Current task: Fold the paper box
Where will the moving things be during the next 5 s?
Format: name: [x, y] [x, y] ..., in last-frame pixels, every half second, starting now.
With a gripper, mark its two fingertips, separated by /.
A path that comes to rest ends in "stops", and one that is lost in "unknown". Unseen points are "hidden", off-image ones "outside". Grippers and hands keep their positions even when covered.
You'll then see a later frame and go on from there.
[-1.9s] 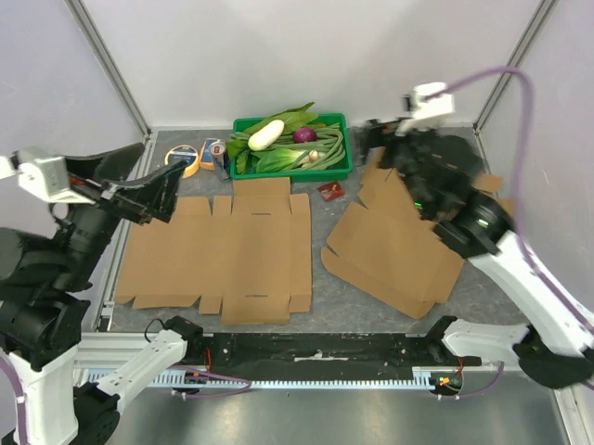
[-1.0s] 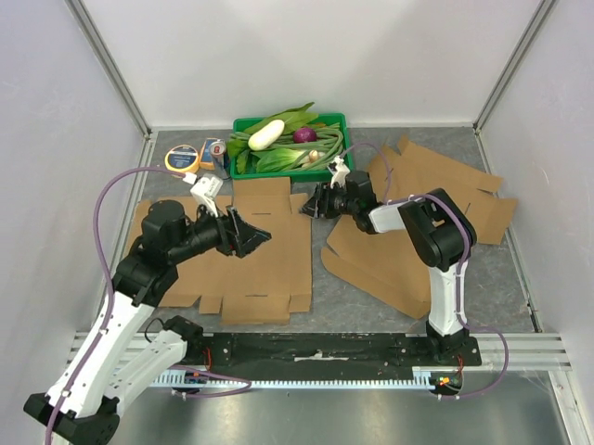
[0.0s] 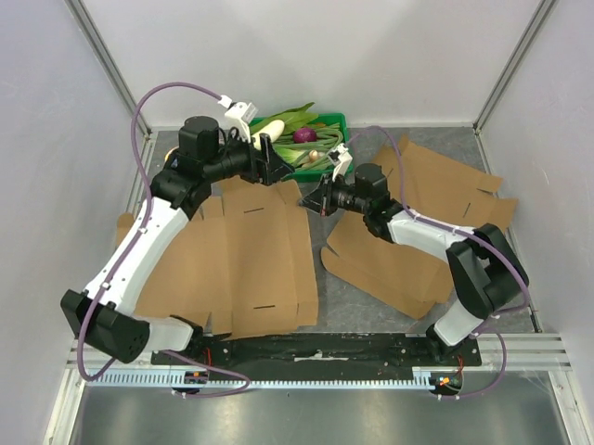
brown cardboard box blank: [224, 261] [247, 244] [249, 246] [260, 238] [272, 226] [281, 207] [286, 202] [284, 203] [282, 209] [282, 212] [282, 215]
robot's left gripper: [274, 161]/[292, 168] [289, 150]/[297, 159] [296, 164]/[297, 164] [288, 147]/[288, 147] [286, 127]/[291, 131] [292, 137]/[299, 145] [221, 167]/[239, 174] [192, 182]/[197, 177] [218, 160]/[221, 156] [237, 175]/[240, 172] [241, 177]/[241, 177]
robot's right gripper: [299, 202]/[299, 202] [301, 176]/[301, 176] [305, 175]/[305, 175] [310, 180]/[318, 170] [311, 167]/[311, 167] [307, 152]/[307, 152] [319, 146]/[319, 146] [316, 147]/[316, 147] [314, 151]/[314, 151] [313, 146]/[313, 146] [312, 151]/[312, 151]

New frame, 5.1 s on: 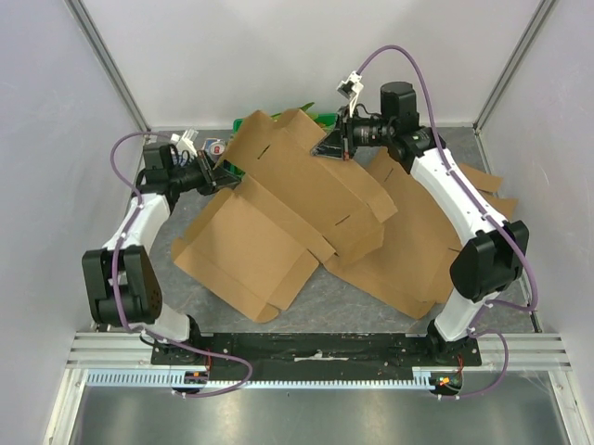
brown cardboard box blank: [282, 216] [263, 243] [256, 243] [266, 211] [276, 249] stops
robot's left gripper: [239, 181]/[240, 180] [209, 222]/[222, 210] [184, 223]/[198, 208] [165, 216]/[180, 200] [219, 192]/[232, 189] [202, 187]/[219, 185] [198, 182]/[218, 180] [212, 180]/[220, 179] [217, 189]/[217, 189] stops
robot's right gripper: [311, 151]/[311, 151] [290, 166]/[290, 166] [272, 161]/[272, 161] [270, 146]/[270, 146] [252, 181]/[252, 181] [252, 180]/[252, 180] [252, 180]/[252, 180] [252, 182]/[252, 182] [251, 186]/[265, 169] [281, 159]/[307, 170] [277, 170]/[284, 191]

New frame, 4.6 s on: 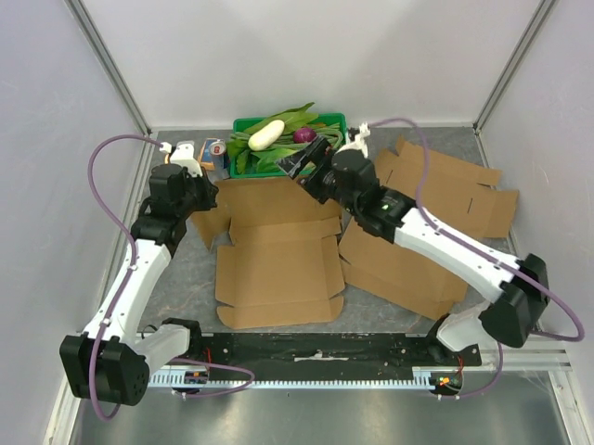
robot's left gripper: [216, 188]/[216, 188] [216, 189]/[216, 189] [216, 189]/[216, 189] [205, 197]/[222, 194] [181, 229]/[189, 217] [192, 225]/[199, 211] [217, 219]/[222, 209] [200, 229]/[208, 218] [219, 249]/[220, 247] [233, 256]/[233, 256] [223, 251]/[223, 251]
robot's right gripper: [280, 161]/[299, 178] [276, 168]/[281, 187] [273, 174]/[274, 181] [278, 189]/[278, 189] [283, 187]/[283, 187] [282, 187]/[282, 187] [282, 187]/[282, 187] [283, 188]/[283, 188] [294, 181]/[294, 181] stops

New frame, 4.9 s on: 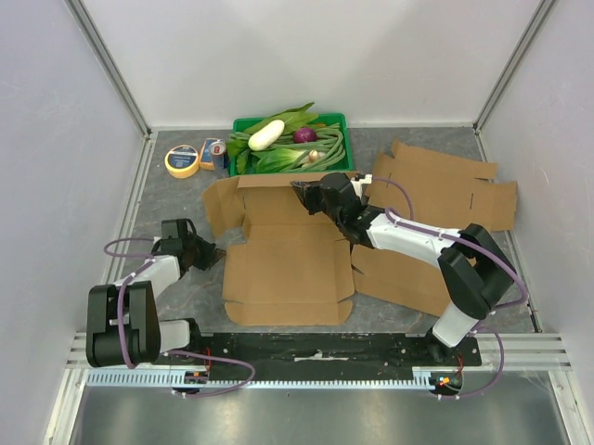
brown cardboard box blank: [287, 248] [288, 248] [288, 249] [290, 253] [293, 258] [295, 261] stops
robot's left gripper: [223, 252]/[223, 252] [207, 235]/[215, 225] [203, 224]/[213, 217] [223, 218]/[223, 218] [230, 237]/[230, 237] [241, 246]/[241, 246] [240, 246]/[246, 243] [213, 225]/[227, 216] [222, 226]/[234, 221] [203, 242]/[216, 232] [229, 235]/[237, 231]
robot's right gripper: [295, 183]/[295, 183] [295, 184]/[295, 184] [295, 184]/[295, 184] [295, 183]/[295, 183] [295, 197]/[295, 197] [297, 206]/[297, 206] stops

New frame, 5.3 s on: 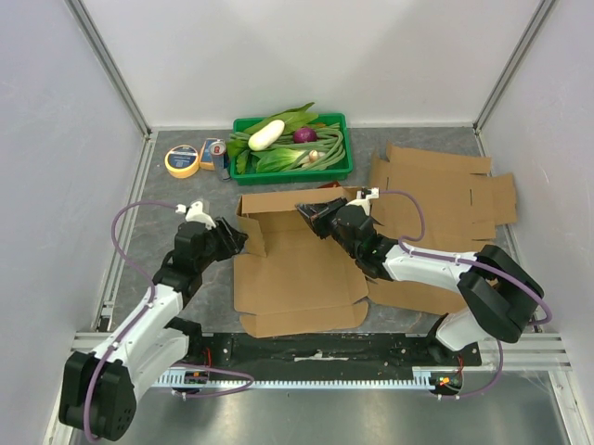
robot's left gripper: [234, 239]/[245, 235] [236, 230]/[251, 228] [247, 221]/[249, 221] [244, 217]/[250, 217] [242, 217]/[242, 217] [239, 222]/[261, 218] [229, 228]/[240, 225] [221, 231]/[238, 227] [204, 236]/[218, 227] [227, 230]/[242, 224] [227, 222]/[248, 217]

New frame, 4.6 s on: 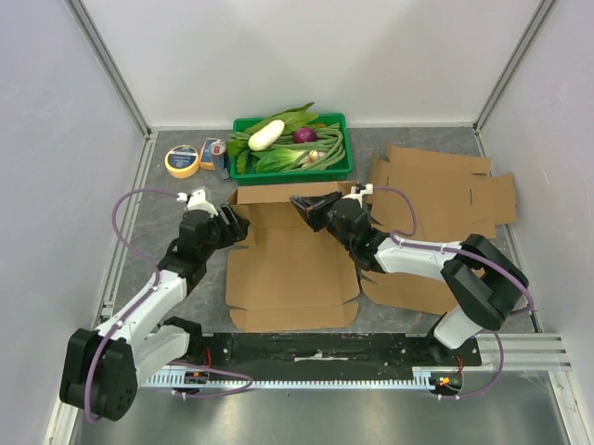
brown cardboard box blank: [292, 256] [292, 252] [292, 248] [291, 243] [291, 237] [293, 231] [296, 227] [295, 226] [295, 225] stops
robot's left gripper: [228, 227]/[246, 221] [232, 218]/[251, 215] [236, 217]/[241, 216] [226, 215]/[252, 210] [239, 204]/[253, 203] [247, 201]/[248, 201] [245, 201]/[246, 201] [241, 201]/[247, 200] [241, 191]/[254, 190] [246, 187]/[246, 187] [244, 190]/[249, 187]
robot's right gripper: [292, 199]/[292, 199] [293, 196]/[293, 196] [294, 194]/[294, 194] [293, 194]/[293, 194] [292, 191]/[292, 191] [293, 184]/[293, 185] [291, 176]/[293, 183] [290, 170]/[290, 170] [293, 169]/[293, 169] [294, 164]/[294, 164] [294, 164]/[294, 164]

